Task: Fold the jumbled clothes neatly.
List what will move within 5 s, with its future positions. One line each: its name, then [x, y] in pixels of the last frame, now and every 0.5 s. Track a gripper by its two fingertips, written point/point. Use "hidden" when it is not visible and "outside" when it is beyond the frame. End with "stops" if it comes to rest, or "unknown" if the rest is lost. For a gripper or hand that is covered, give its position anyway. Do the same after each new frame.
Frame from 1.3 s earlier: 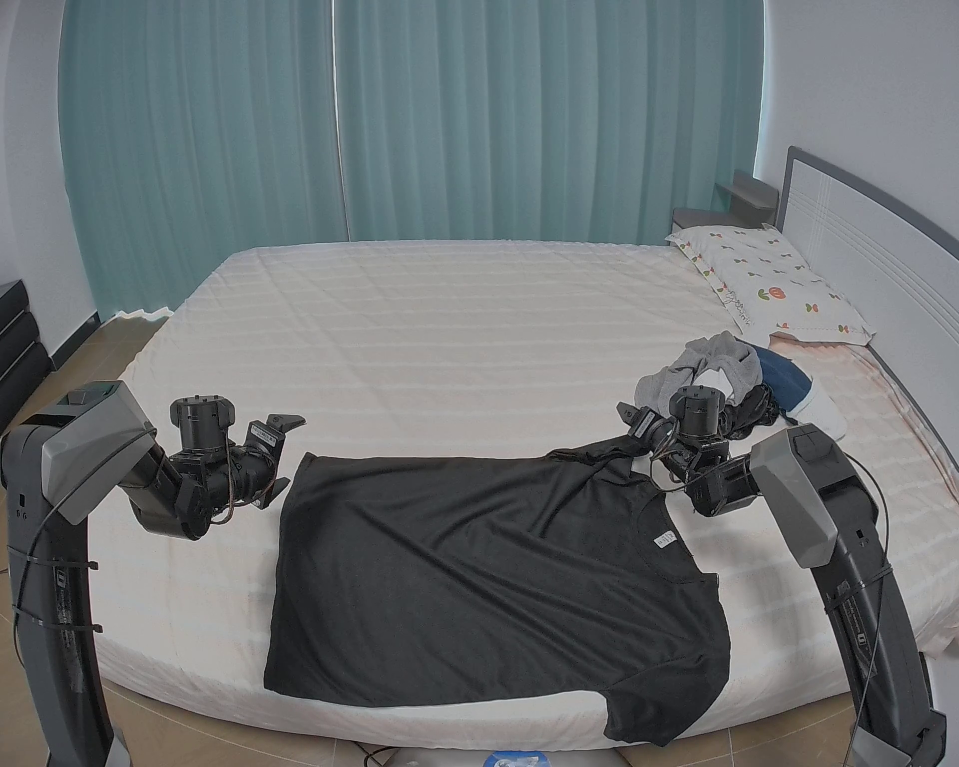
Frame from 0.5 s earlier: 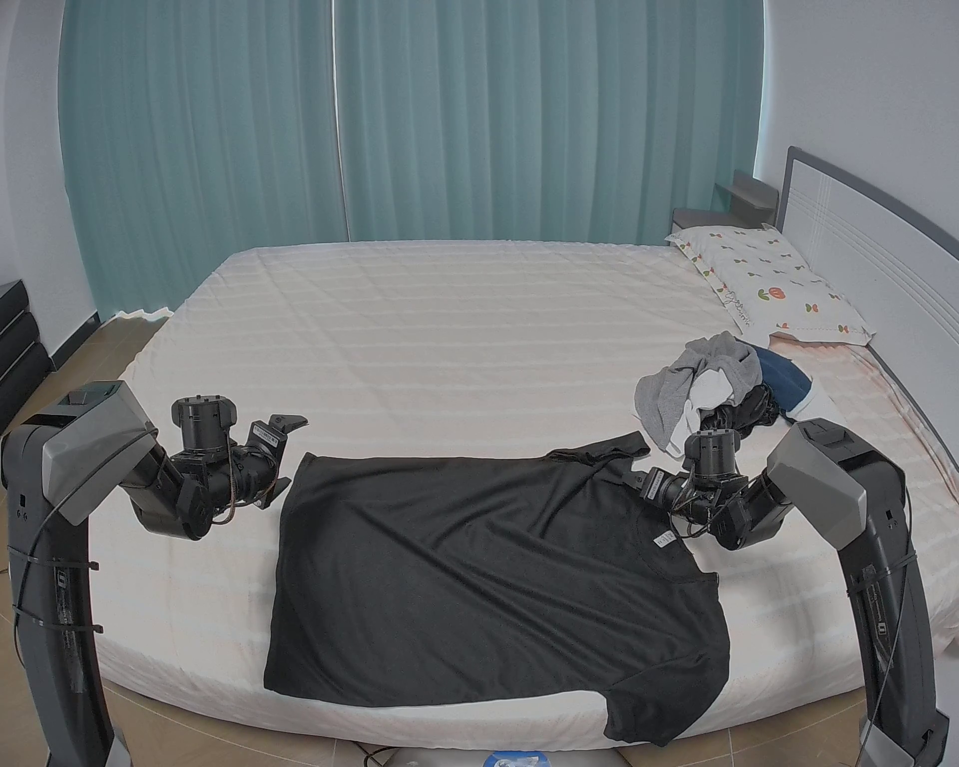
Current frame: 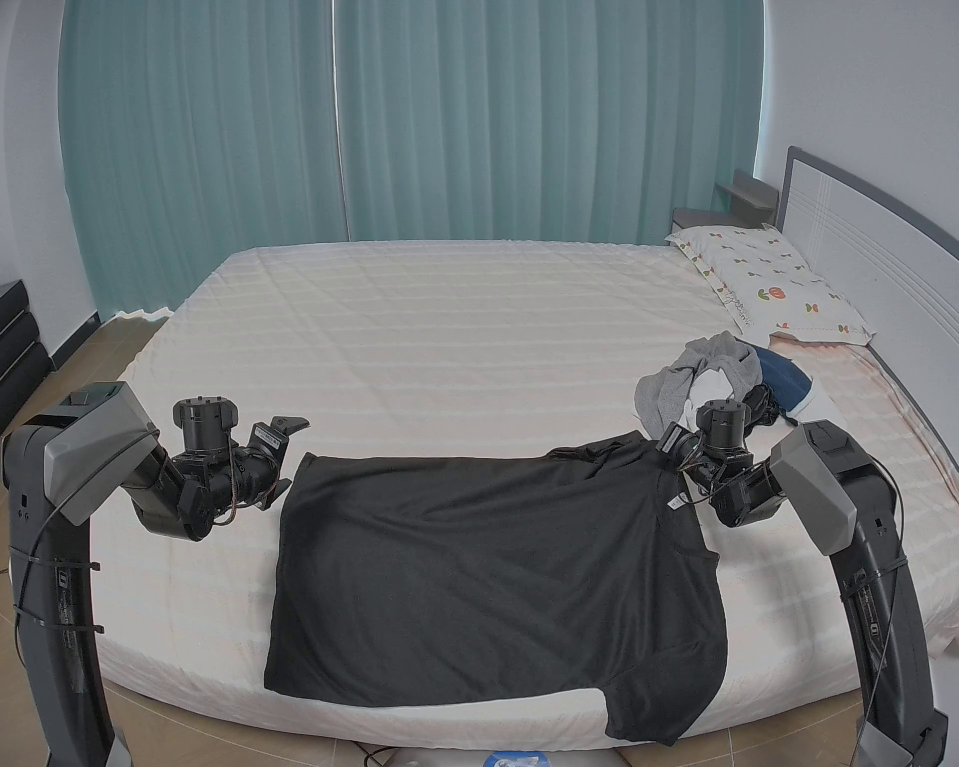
black T-shirt: [496, 575] [497, 575] [497, 574] [498, 574] [497, 568] [495, 553] [494, 544] stops
robot's left gripper: [289, 479]/[306, 423] [289, 479]/[306, 424] [289, 479]/[307, 424] [290, 485]/[307, 430] [286, 516]/[306, 457] [277, 565]/[307, 514] [269, 623]/[320, 598] [268, 644]/[326, 627] [292, 635]/[296, 634] [288, 633]/[291, 632] [274, 622]/[277, 621]
robot's right gripper: [672, 430]/[675, 432] [682, 430]/[685, 432] [671, 438]/[702, 458] [671, 473]/[713, 498] [703, 534]/[738, 567] [708, 568]/[738, 601] [704, 589]/[737, 618] [703, 592]/[736, 620] [691, 597]/[727, 620] [687, 604]/[714, 616] [712, 623]/[714, 624]

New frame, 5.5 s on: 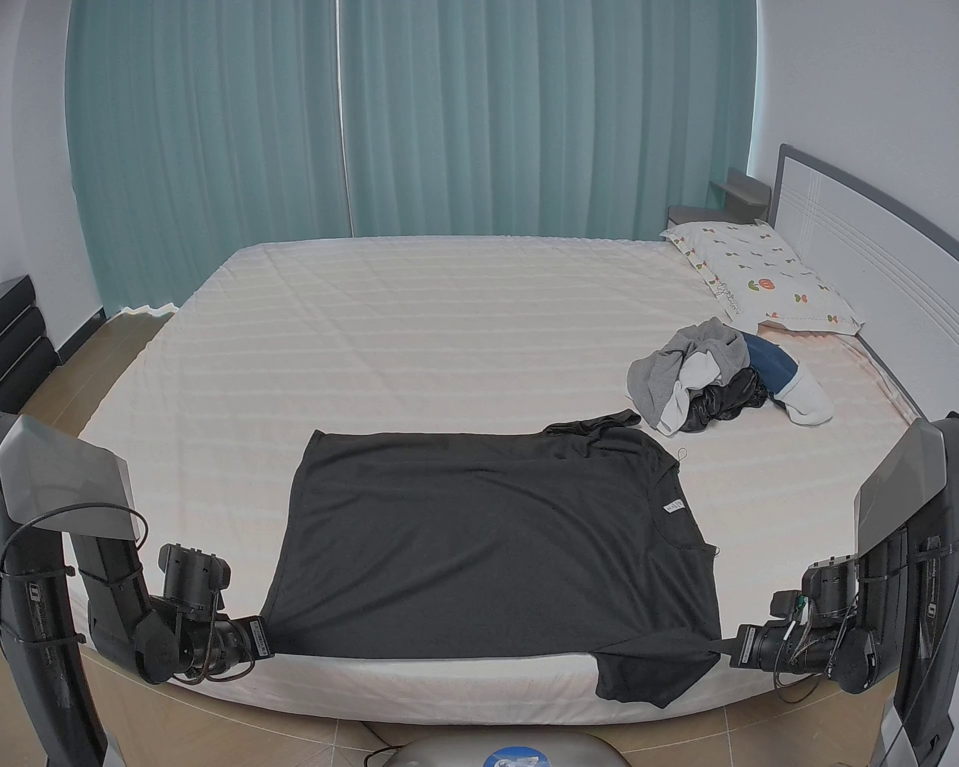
black T-shirt: [498, 547] [497, 548] [496, 548] [497, 548] [504, 550] [516, 560] [517, 578] stops
robot's left gripper: [254, 639]/[258, 638] [259, 645]/[262, 645] [239, 637]/[296, 620] [238, 600]/[285, 567] [250, 597]/[293, 559] [255, 582]/[289, 535] [258, 573]/[290, 524] [271, 503]/[299, 451] [292, 444]/[321, 398] [305, 481]/[340, 444] [314, 486]/[340, 460]
robot's right gripper: [713, 642]/[715, 642] [712, 649]/[714, 649] [695, 621]/[732, 638] [709, 577]/[737, 608] [714, 570]/[740, 603] [714, 571]/[739, 603] stops

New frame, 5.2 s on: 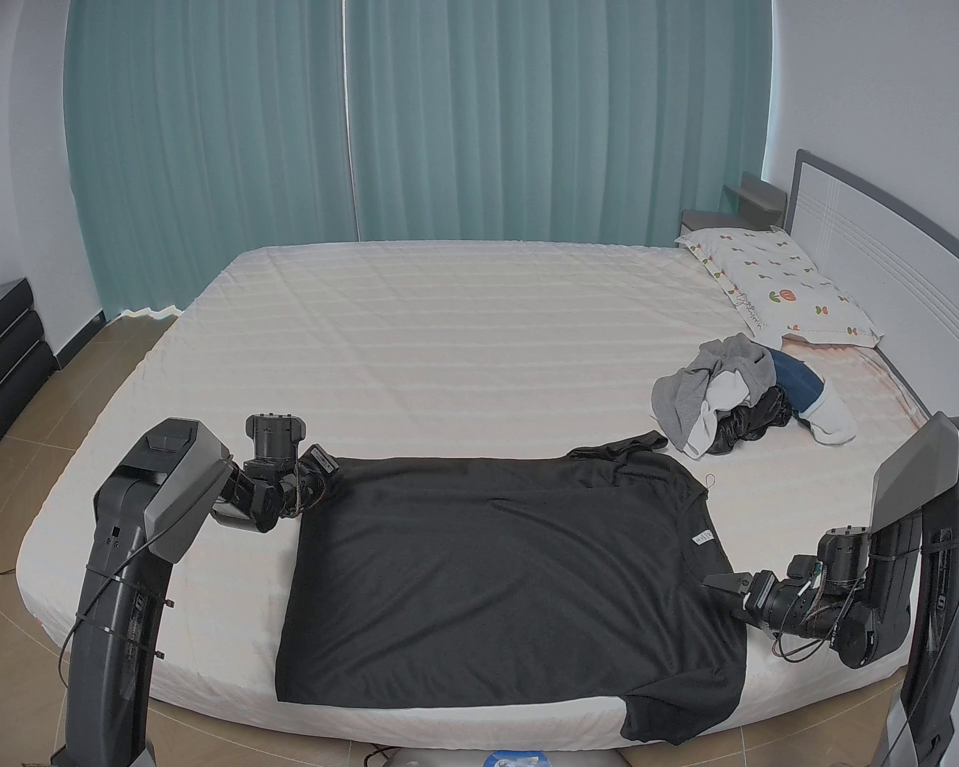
robot's left gripper: [321, 471]/[324, 468] [306, 460]/[308, 458] [298, 458]/[299, 455] [289, 454]/[291, 452] [284, 465]/[301, 446] [284, 488]/[311, 442] [289, 489]/[313, 439] [292, 489]/[316, 439] [294, 489]/[319, 440] [295, 488]/[320, 438] [292, 474]/[318, 426]
robot's right gripper: [708, 577]/[736, 608] [708, 577]/[736, 608] [708, 577]/[736, 608] [708, 577]/[736, 608] [708, 577]/[736, 608] [714, 562]/[741, 593] [684, 496]/[718, 529] [616, 422]/[660, 456] [628, 423]/[671, 450] [645, 445]/[668, 459] [668, 437]/[670, 438]

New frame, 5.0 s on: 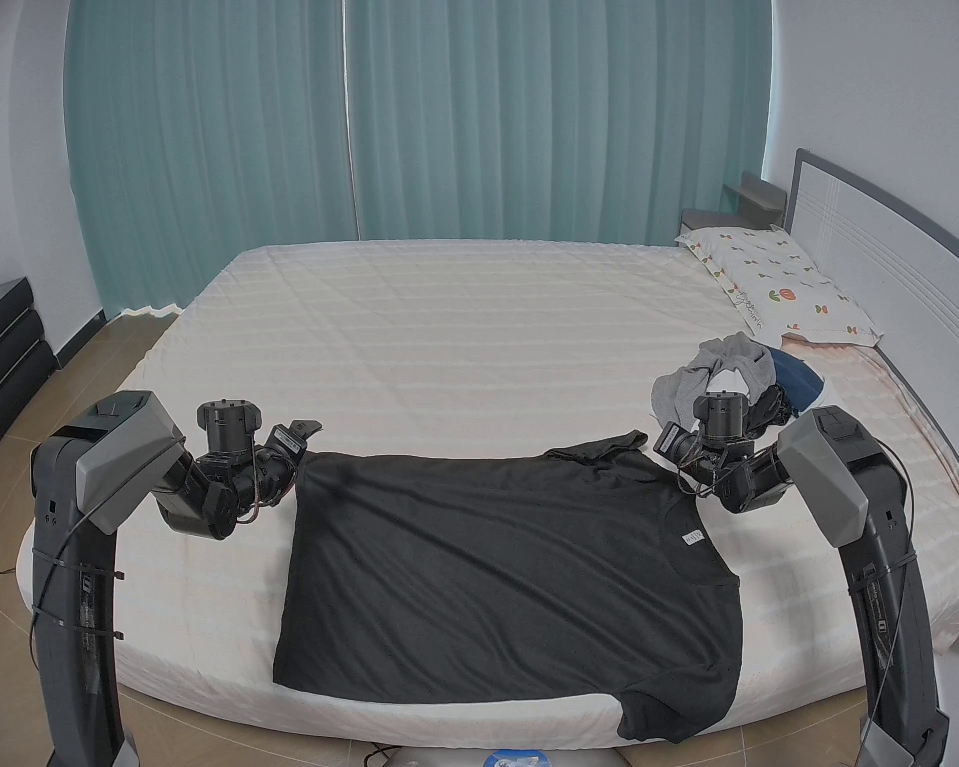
robot's left gripper: [292, 474]/[318, 426] [292, 475]/[318, 429] [293, 478]/[319, 431] [285, 480]/[315, 436] [292, 480]/[324, 439] [309, 467]/[311, 465] [298, 437]/[300, 434] [291, 440]/[292, 437] [292, 442]/[294, 439] [295, 446]/[296, 443] [290, 460]/[305, 437]
robot's right gripper: [668, 437]/[670, 438] [652, 433]/[688, 454] [641, 458]/[664, 467] [659, 449]/[661, 450] [663, 446]/[665, 447] [663, 440]/[666, 441] [667, 415]/[669, 416] [669, 407]/[671, 408] [668, 414]/[670, 415] [661, 429]/[663, 430] [646, 422]/[683, 439]

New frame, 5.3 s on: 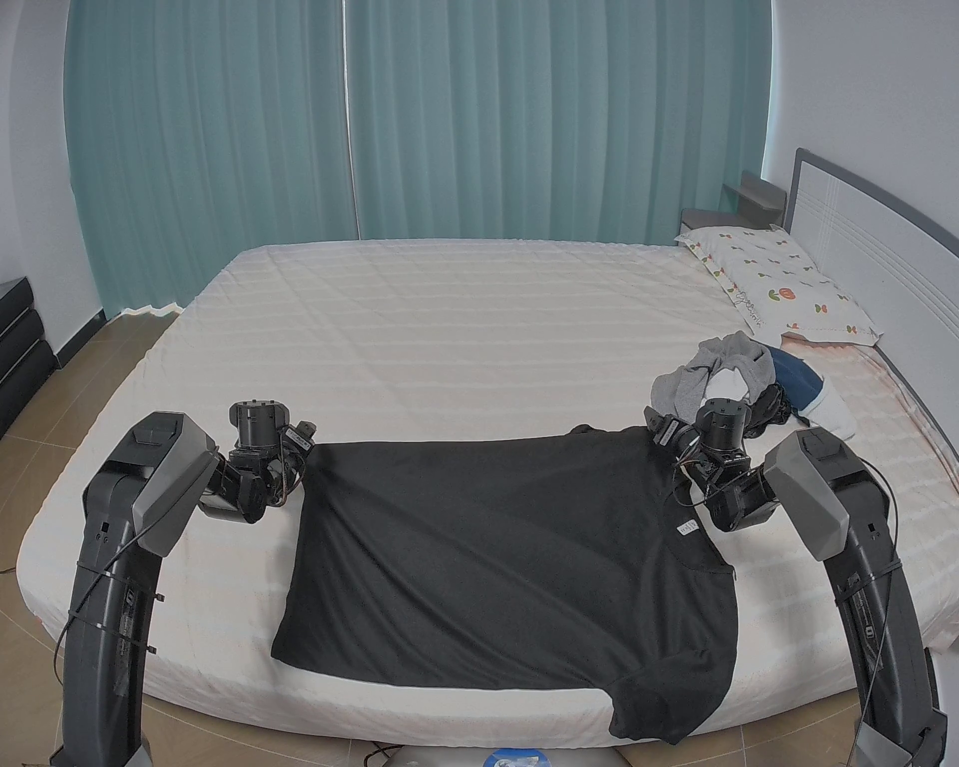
black T-shirt: [511, 563] [511, 562] [511, 561] [513, 538] [513, 517] [512, 512] [511, 513] [508, 515] stops
robot's left gripper: [283, 472]/[312, 428] [274, 471]/[300, 424] [269, 485]/[296, 433] [282, 563]/[314, 513] [285, 597]/[325, 557] [285, 595]/[332, 564] [294, 593]/[339, 569] [296, 606]/[299, 605] [279, 612]/[282, 611] [282, 606]/[284, 604] [282, 603]/[284, 601]
robot's right gripper: [651, 405]/[694, 427] [668, 433]/[711, 454] [699, 512]/[740, 536] [719, 577]/[752, 597] [712, 612]/[743, 633] [708, 616]/[739, 637] [707, 617]/[739, 637] [708, 618]/[739, 638] [707, 618]/[739, 638] [684, 598]/[721, 613] [678, 616]/[718, 624]

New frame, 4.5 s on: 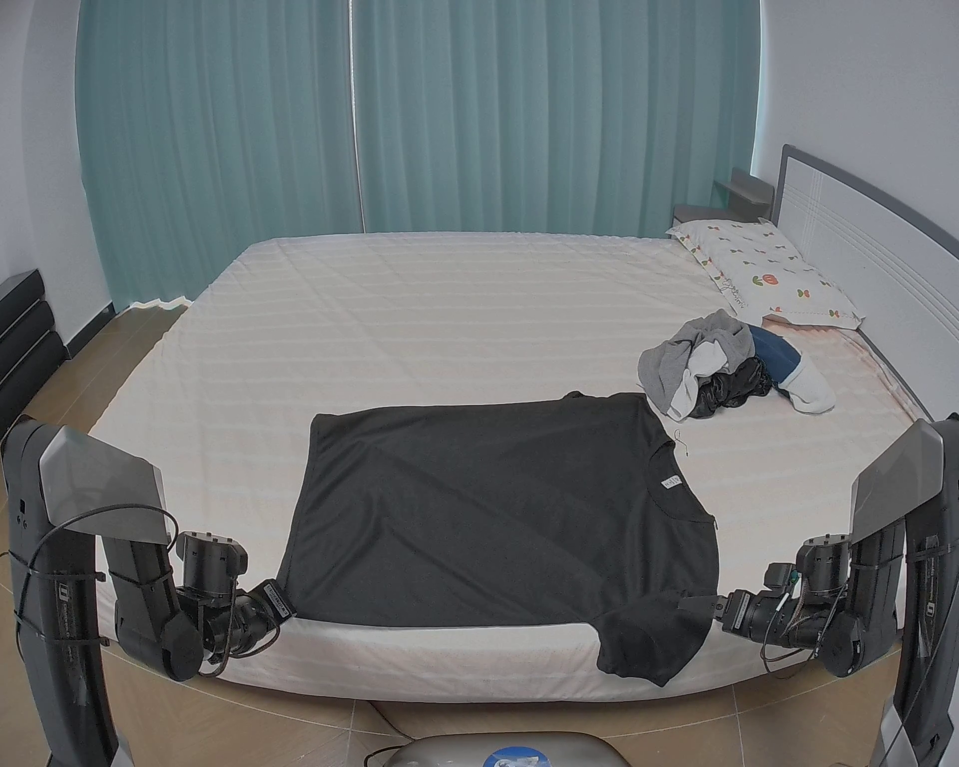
black T-shirt: [503, 518] [503, 518] [503, 518] [503, 518] [503, 520] [503, 530] [503, 539] [502, 553] [501, 565] [503, 554] [503, 534]
robot's left gripper: [282, 606]/[284, 604] [282, 603]/[284, 601] [282, 602]/[284, 601] [282, 602]/[284, 600] [281, 602]/[284, 600] [265, 607]/[268, 606] [255, 628]/[258, 627] [249, 645]/[253, 644] [241, 672]/[244, 673] [237, 623]/[240, 623] [231, 552]/[233, 550]
robot's right gripper: [684, 598]/[721, 613] [678, 616]/[718, 624] [669, 627]/[711, 629] [674, 622]/[698, 624] [707, 627]/[709, 627] [718, 644]/[720, 644] [725, 646]/[727, 646] [731, 669]/[733, 668] [735, 684]/[737, 683] [741, 634]/[743, 633] [739, 562]/[741, 562]

